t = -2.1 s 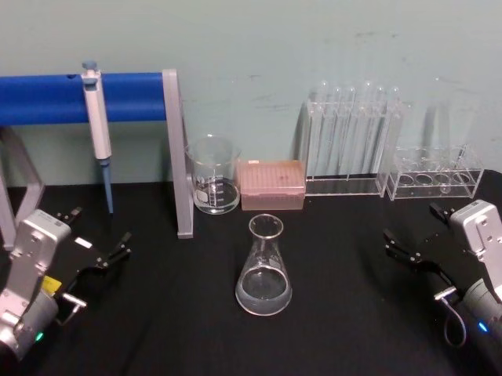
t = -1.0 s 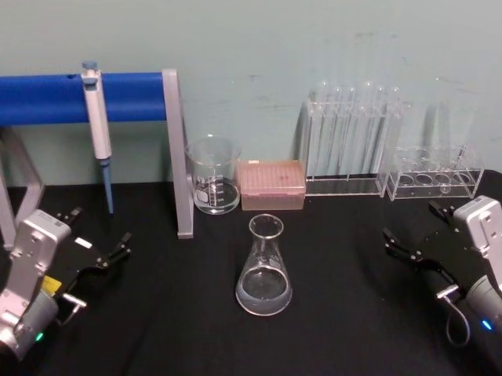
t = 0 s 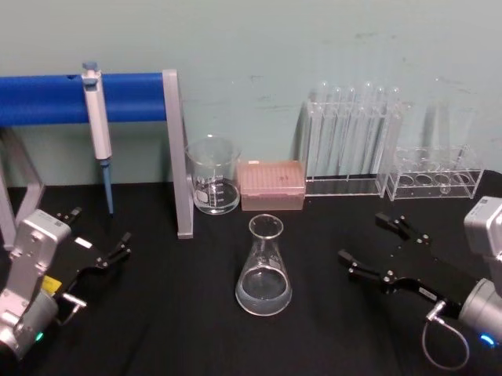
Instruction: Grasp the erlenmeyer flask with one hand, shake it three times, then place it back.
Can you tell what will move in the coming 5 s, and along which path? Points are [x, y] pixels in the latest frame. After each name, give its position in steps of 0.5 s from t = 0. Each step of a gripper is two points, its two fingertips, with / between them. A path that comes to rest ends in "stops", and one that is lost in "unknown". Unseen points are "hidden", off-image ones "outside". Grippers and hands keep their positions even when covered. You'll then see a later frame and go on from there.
robot's right gripper: [341, 254]/[376, 218] [316, 257]/[349, 218] [297, 259]/[326, 219] [281, 258]/[309, 219] [269, 254]/[296, 215] [259, 254]/[285, 215] [250, 255]/[275, 216] [247, 252]/[273, 214] [248, 252]/[273, 214] [249, 249]/[271, 217] [254, 241]/[266, 224]

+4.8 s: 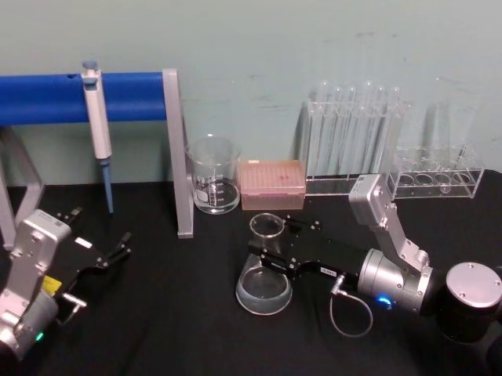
glass erlenmeyer flask: [264, 268] [267, 266] [267, 266] [281, 240] [298, 217] [308, 211] [306, 215] [289, 233] [277, 249] [274, 252] [294, 230]
robot's right gripper: [252, 243]/[267, 222] [254, 241]/[266, 224] [256, 240]/[268, 223] [270, 208]/[285, 193] [294, 179]/[311, 165] [301, 179]/[318, 165] [300, 182]/[317, 167] [280, 201]/[295, 183] [262, 227]/[274, 205] [263, 227]/[275, 205] [285, 199]/[300, 180]

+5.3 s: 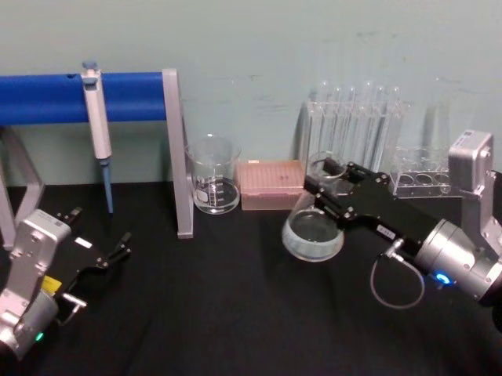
glass erlenmeyer flask: [315, 211] [355, 191] [361, 188] [336, 203] [296, 236] [287, 244] [288, 244] [333, 214] [374, 188] [379, 186] [351, 196]
robot's right gripper: [310, 178]/[327, 162] [351, 157]/[370, 146] [356, 154]/[376, 144] [329, 169]/[347, 156] [287, 205]/[302, 186] [269, 225]/[282, 204] [276, 211]/[291, 191] [322, 170]/[342, 157] [375, 152]/[397, 144] [381, 148]/[404, 141] [345, 161]/[366, 151]

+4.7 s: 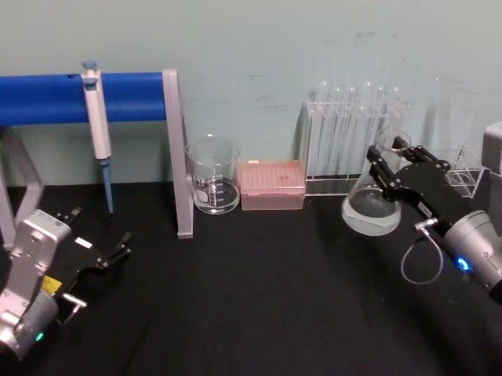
glass erlenmeyer flask: [376, 186] [334, 203] [311, 218] [292, 230] [292, 228] [292, 227] [292, 235] [287, 246] [281, 255] [277, 261] [275, 265]
robot's right gripper: [372, 150]/[394, 142] [327, 169]/[347, 157] [290, 191]/[307, 176] [283, 197]/[300, 181] [284, 195]/[301, 179] [285, 194]/[301, 179] [283, 204]/[298, 188] [275, 217]/[290, 201] [268, 227]/[282, 210] [263, 234]/[276, 217] [260, 239]/[273, 222]

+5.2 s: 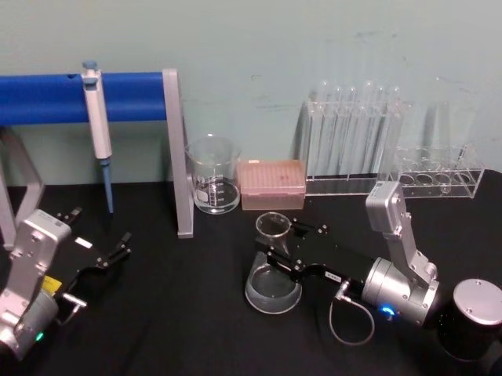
robot's right gripper: [259, 239]/[272, 223] [258, 240]/[271, 224] [259, 240]/[272, 224] [259, 240]/[272, 224] [257, 244]/[274, 223] [252, 251]/[280, 216] [252, 251]/[280, 216] [262, 251]/[290, 216] [293, 259]/[321, 223] [346, 224]/[384, 199] [353, 218]/[393, 200]

